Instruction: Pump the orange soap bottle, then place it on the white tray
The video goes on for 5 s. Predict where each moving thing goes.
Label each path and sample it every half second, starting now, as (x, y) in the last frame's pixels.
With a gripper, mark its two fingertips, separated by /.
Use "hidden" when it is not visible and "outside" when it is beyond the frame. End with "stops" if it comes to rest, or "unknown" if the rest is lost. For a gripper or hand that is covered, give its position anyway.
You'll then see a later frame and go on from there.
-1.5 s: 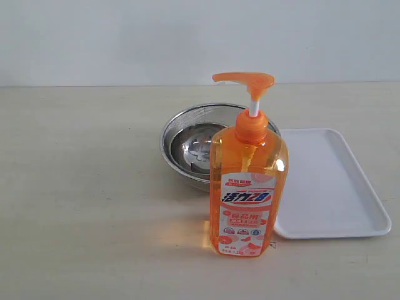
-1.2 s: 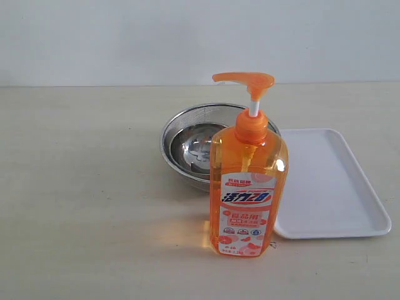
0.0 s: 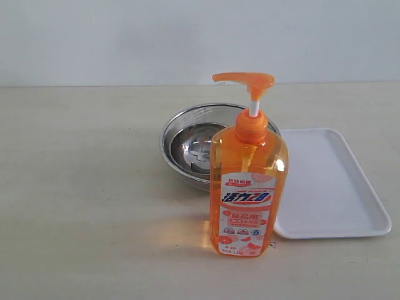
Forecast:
robot's left gripper: outside outside outside outside outside outside outside outside outside (37, 101)/(40, 103) (124, 147)/(125, 149)

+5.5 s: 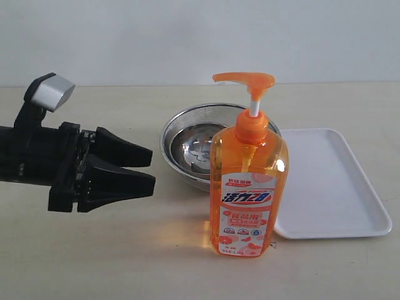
orange soap pump bottle: (248, 178) (248, 178) (248, 178) (248, 177) (248, 177) (249, 177) (249, 177) (250, 177) (252, 171) (256, 170) (257, 170)
robot's left gripper: (151, 160)/(154, 186) (150, 133)/(161, 163) (181, 161)/(184, 221) (212, 161)/(214, 201) (219, 165)/(219, 203) (223, 160)/(222, 205) (225, 153)/(226, 198) (230, 138)/(234, 180) (235, 148)/(238, 188) (251, 150)/(254, 192) (266, 149)/(270, 193)

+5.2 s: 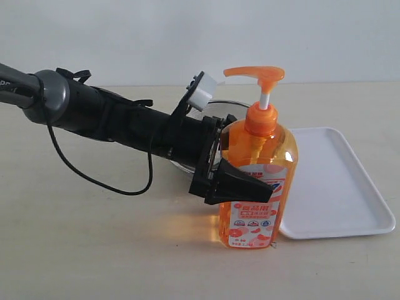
orange soap pump bottle: (257, 170) (258, 169) (260, 167) (260, 167) (260, 167) (253, 172) (246, 128) (208, 87) (147, 69) (86, 52) (86, 61)
robot's left gripper: (268, 151)/(272, 195) (269, 154)/(272, 185) (269, 152)/(273, 182) (269, 152)/(273, 182) (269, 152)/(273, 181) (264, 156)/(264, 190) (264, 109)/(266, 151) (183, 6)/(203, 41) outside (59, 26)/(100, 40) (61, 48)/(104, 51)

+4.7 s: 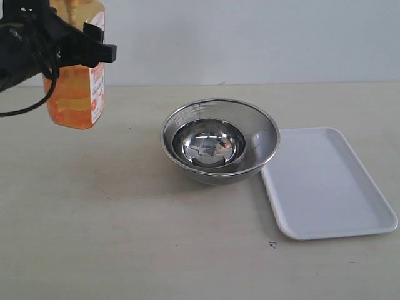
orange soap pump bottle: (75, 45) (94, 72) (113, 100) (117, 105) (117, 105) (118, 105) (118, 105) (118, 105) (118, 105) (120, 105) (121, 105)
robot's left gripper: (57, 24)/(100, 33) (66, 71)/(106, 70) (99, 88)/(134, 92) (103, 89)/(138, 94) (103, 89)/(138, 94) (103, 89)/(138, 94) (103, 89)/(138, 94) (103, 89)/(138, 94) (105, 88)/(140, 96) (115, 74)/(149, 94) (109, 83)/(144, 101)
robot's right gripper: outside outside outside outside outside outside outside outside (295, 15)/(295, 15) (265, 31)/(265, 31) (235, 18)/(235, 18)

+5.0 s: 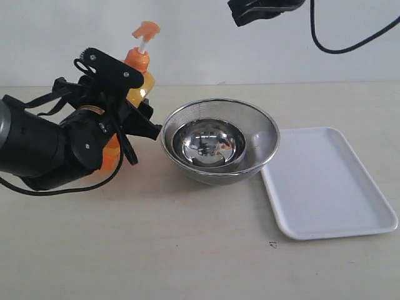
robot's right gripper: (235, 18)/(235, 18) (163, 3)/(163, 3) (110, 22)/(110, 22) (148, 35)/(148, 35) (161, 43)/(161, 43) (169, 42)/(169, 42) (162, 6)/(162, 6) outside outside (158, 0)/(158, 0) outside

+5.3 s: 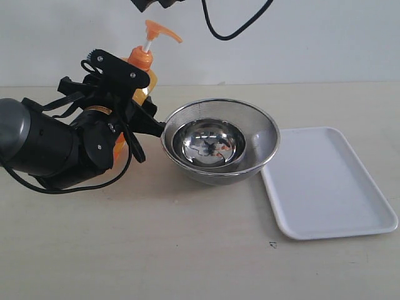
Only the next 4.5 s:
robot's left gripper: (111, 81)/(146, 98) (111, 81)/(146, 98) (112, 82)/(147, 99) (113, 82)/(147, 99) (115, 84)/(149, 101) (115, 84)/(149, 101) (115, 84)/(149, 101) (113, 85)/(147, 101) (107, 89)/(142, 107) (118, 89)/(152, 107)
robot's right gripper: outside outside (162, 7)/(162, 7) (159, 12)/(159, 12) (160, 24)/(160, 24) (160, 24)/(160, 24) (160, 25)/(160, 25) (166, 15)/(166, 15) (175, 9)/(175, 9) (178, 9)/(178, 9)

